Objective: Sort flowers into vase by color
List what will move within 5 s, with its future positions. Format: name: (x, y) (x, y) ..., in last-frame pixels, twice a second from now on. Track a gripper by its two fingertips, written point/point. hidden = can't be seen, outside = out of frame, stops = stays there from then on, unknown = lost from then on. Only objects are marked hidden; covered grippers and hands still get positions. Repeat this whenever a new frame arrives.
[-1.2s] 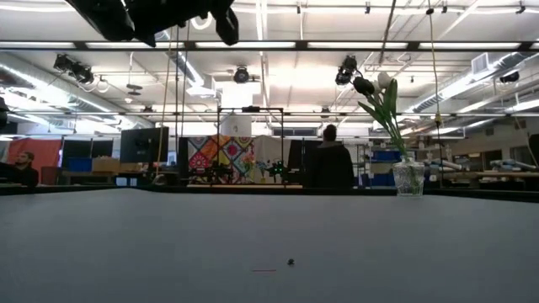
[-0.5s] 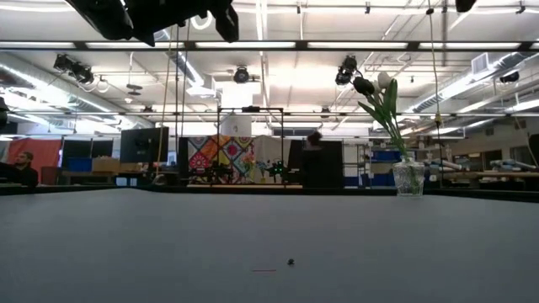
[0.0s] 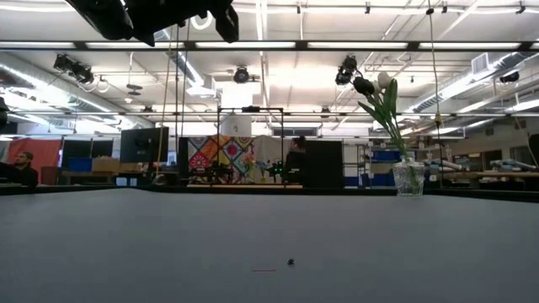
robot's right gripper: outside outside outside outside outside outside outside outside outside outside (413, 1)/(413, 1)

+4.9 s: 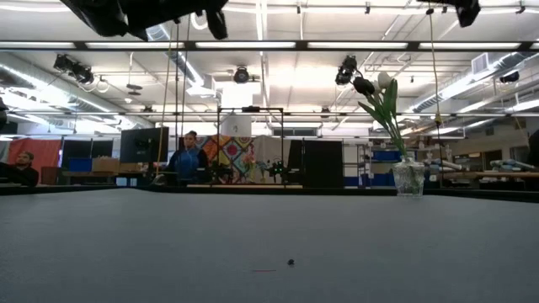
robot's left gripper: outside (242, 13)/(242, 13) (191, 45)/(191, 45) (171, 64)/(171, 64) (160, 78)/(160, 78) (145, 80)/(145, 80) (138, 86)/(138, 86) (136, 61)/(136, 61) stops
robot's right gripper: outside (416, 15)/(416, 15) (428, 35)/(428, 35) (435, 47)/(435, 47) (431, 49)/(431, 49) (424, 69)/(424, 69) (418, 83)/(418, 84) stops

